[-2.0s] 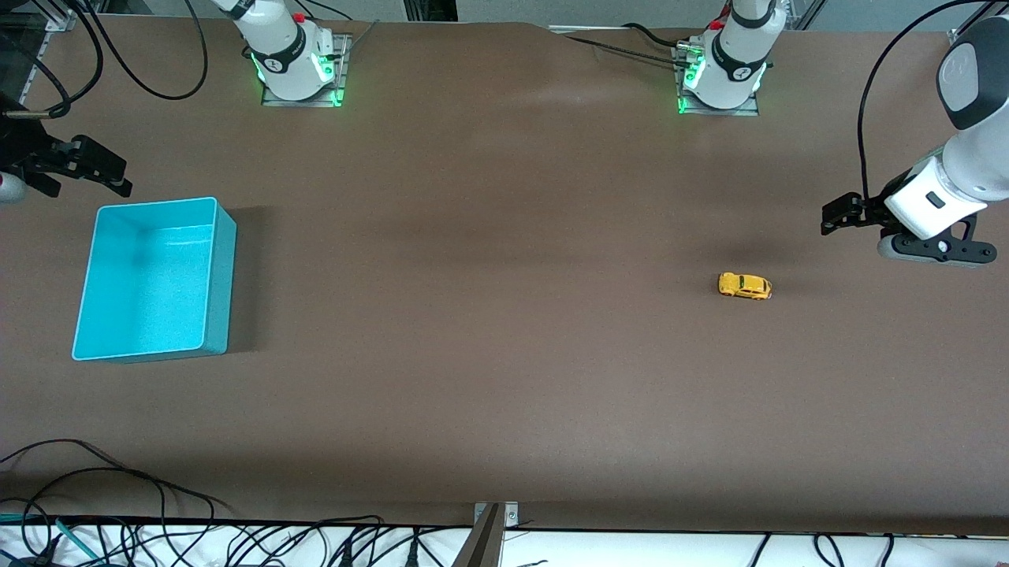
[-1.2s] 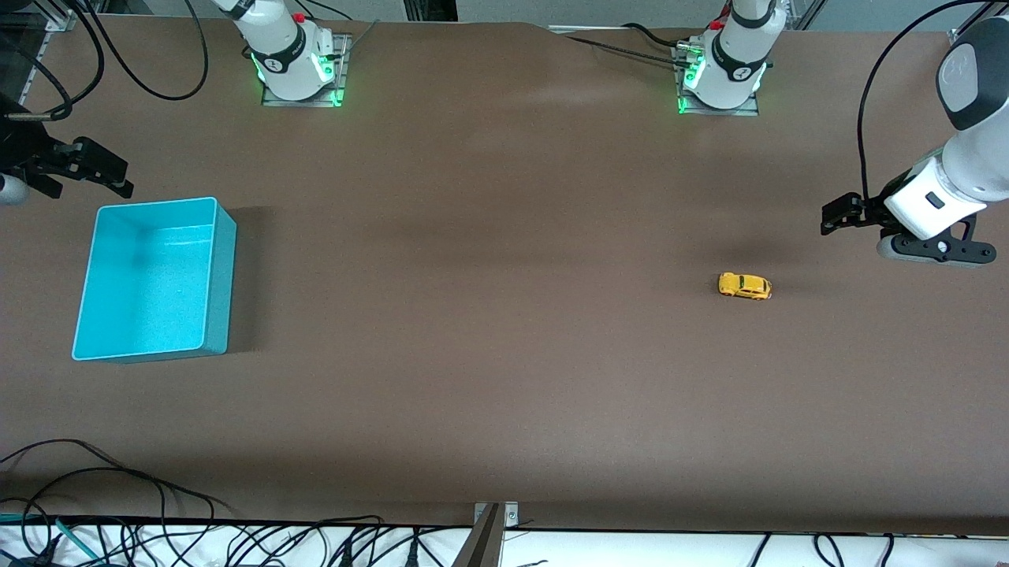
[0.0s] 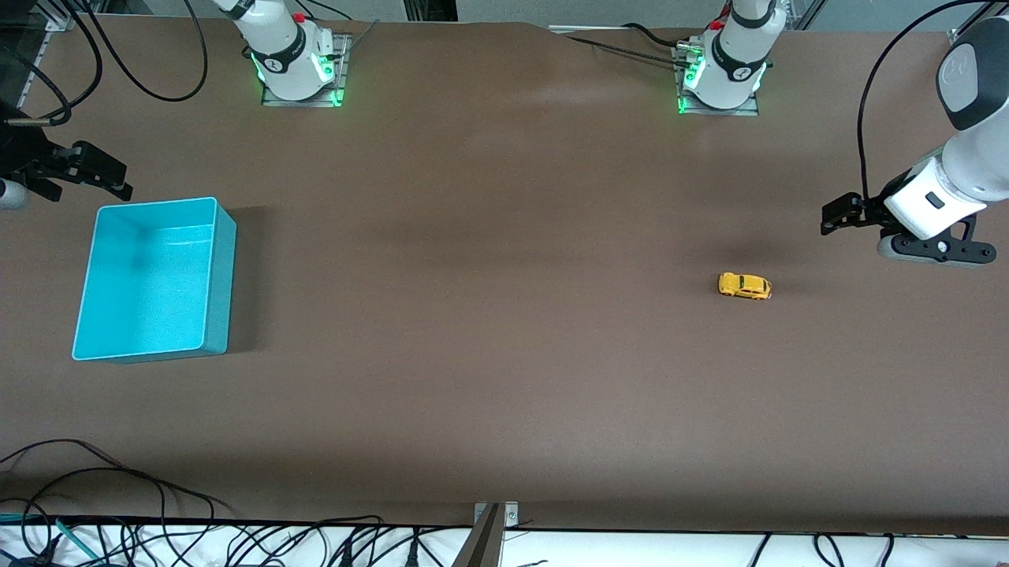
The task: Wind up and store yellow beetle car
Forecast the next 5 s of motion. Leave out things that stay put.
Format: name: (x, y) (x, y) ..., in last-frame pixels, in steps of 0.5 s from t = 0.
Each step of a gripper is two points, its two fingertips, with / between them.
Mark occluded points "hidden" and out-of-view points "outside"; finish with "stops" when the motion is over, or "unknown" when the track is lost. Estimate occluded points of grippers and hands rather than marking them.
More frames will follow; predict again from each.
robot's left gripper: (824, 229)/(879, 236) (824, 229)/(879, 236) (824, 227)/(878, 234) (825, 224)/(879, 230) (825, 225)/(879, 229) (824, 226)/(878, 229) (823, 226)/(876, 227) (806, 250)/(849, 230) (782, 294)/(801, 256) (757, 311)/(764, 271) (750, 303)/(756, 269)

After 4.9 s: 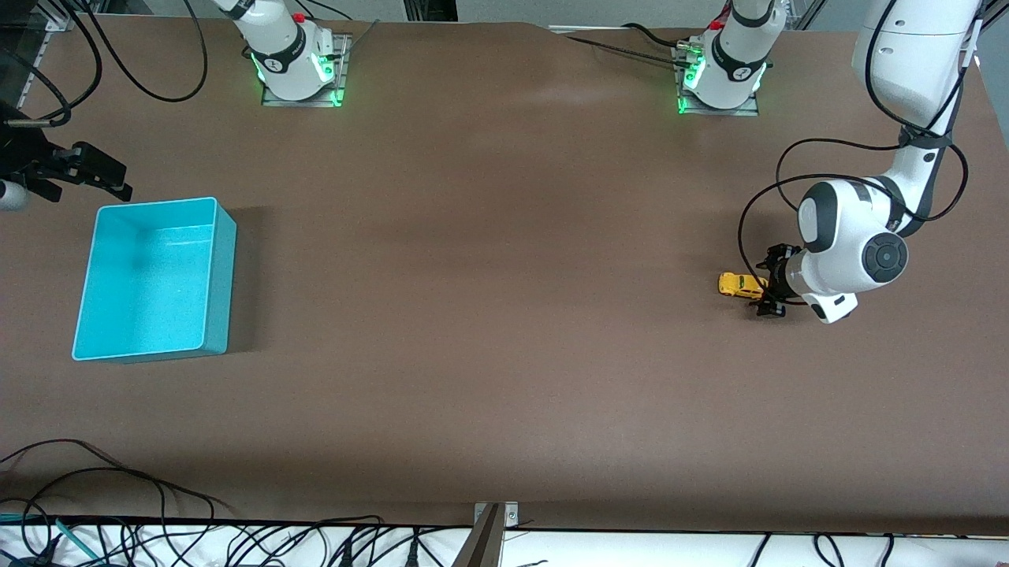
yellow beetle toy car: (744, 285) (735, 286) (712, 287) (687, 288) (690, 288) (715, 289) (743, 291) (764, 291) (782, 293) (781, 293) (715, 293)
robot's left gripper: (751, 305)/(757, 269) (747, 295)/(750, 277) (726, 297)/(728, 279) (687, 295)/(687, 277) (693, 297)/(693, 279) (720, 299)/(720, 280) (749, 300)/(749, 282) (771, 301)/(771, 283) (789, 302)/(789, 284) (789, 303)/(789, 283) (781, 311)/(781, 279)

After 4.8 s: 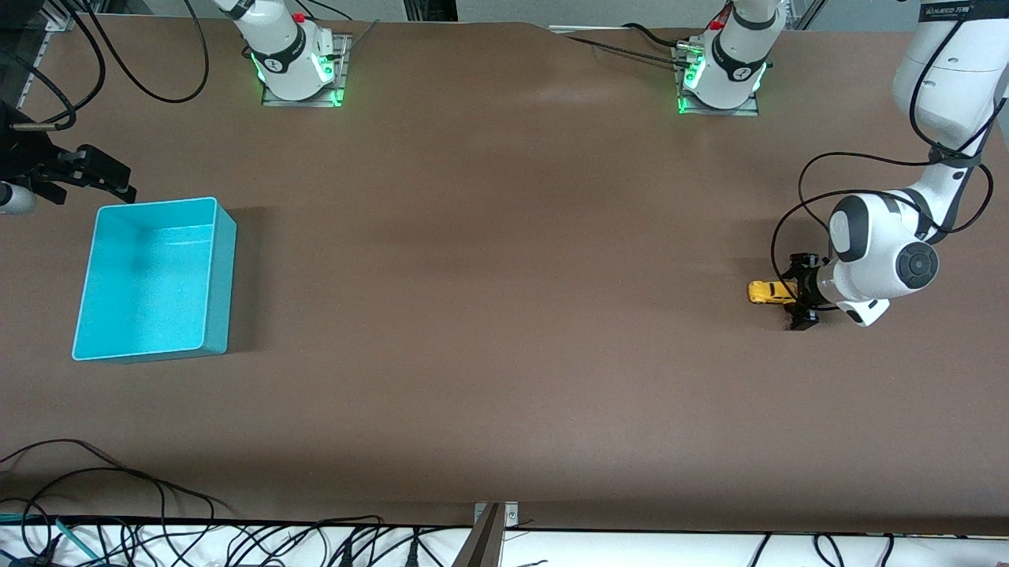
yellow beetle toy car: (774, 293) (593, 292) (424, 290) (289, 287) (276, 287) stops
robot's left gripper: (781, 311)/(781, 279) (783, 312)/(783, 280) (790, 313)/(805, 281) (814, 303)/(846, 275) (811, 293)/(853, 274) (829, 276)/(879, 264) (821, 272)/(872, 261) stops
robot's right gripper: (66, 198)/(130, 197) (68, 200)/(131, 199) (71, 203)/(134, 202) (74, 204)/(137, 203) (89, 212)/(150, 210) (125, 235)/(182, 231) (166, 268)/(219, 262) (205, 274)/(255, 264) (220, 292)/(259, 265) (243, 298)/(270, 261) (263, 294)/(280, 256)

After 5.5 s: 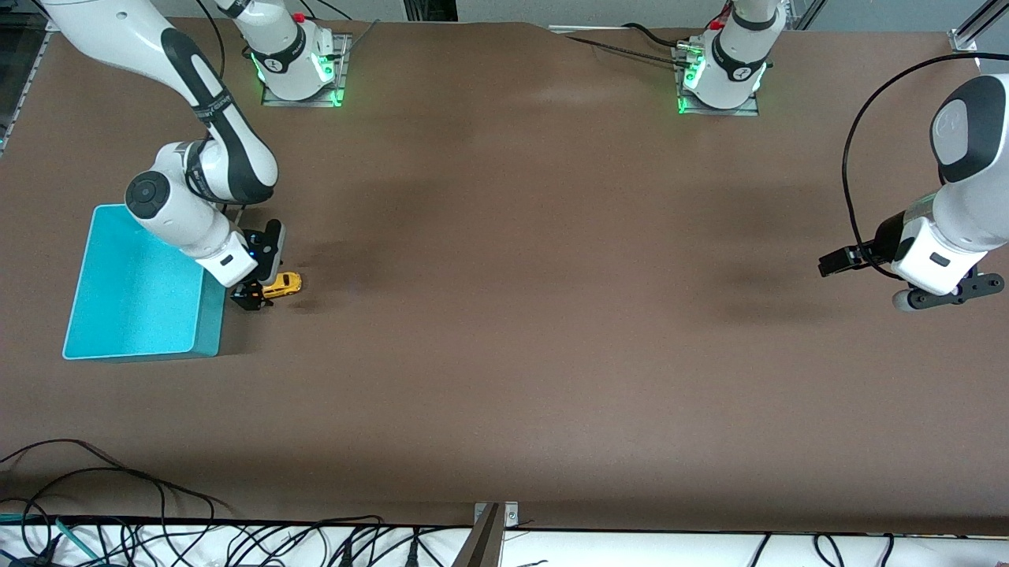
yellow beetle toy car: (276, 287) (276, 287) (273, 292) (255, 277) (228, 268) (197, 261) (167, 254) (170, 263) stops
robot's right gripper: (267, 303)/(275, 265) (267, 307)/(274, 272) (271, 301)/(274, 284) (254, 289)/(257, 271) (219, 262)/(223, 242) (183, 256)/(185, 236) (165, 265)/(164, 246) (169, 272)/(168, 254) (179, 270)/(177, 252) (169, 279)/(169, 242) (138, 276)/(146, 234)

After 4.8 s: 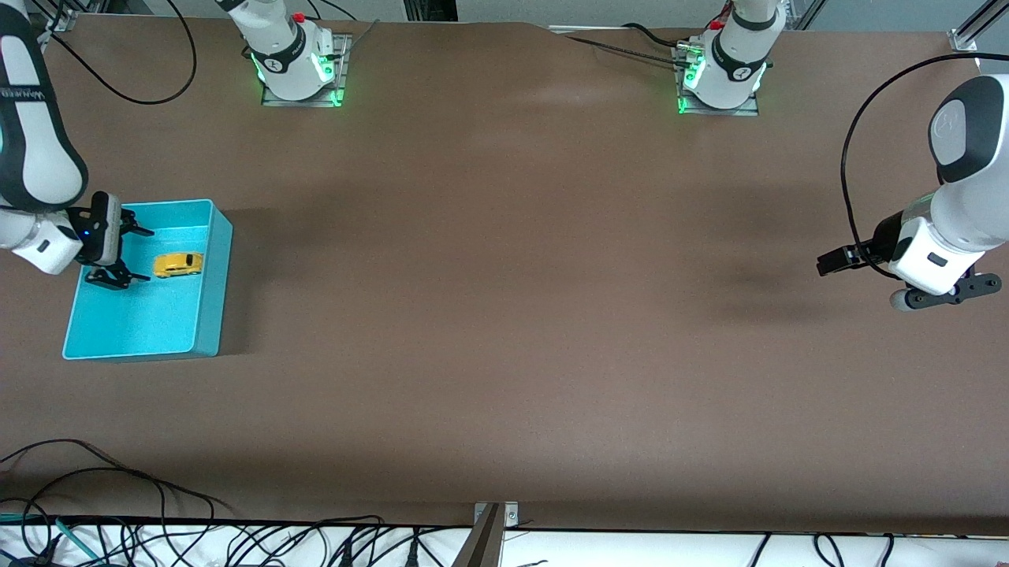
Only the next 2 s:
robot's right gripper: (148, 277)/(151, 236) (125, 278)/(153, 235) (121, 232)/(169, 204) (144, 198)/(199, 184) (132, 191)/(192, 180)

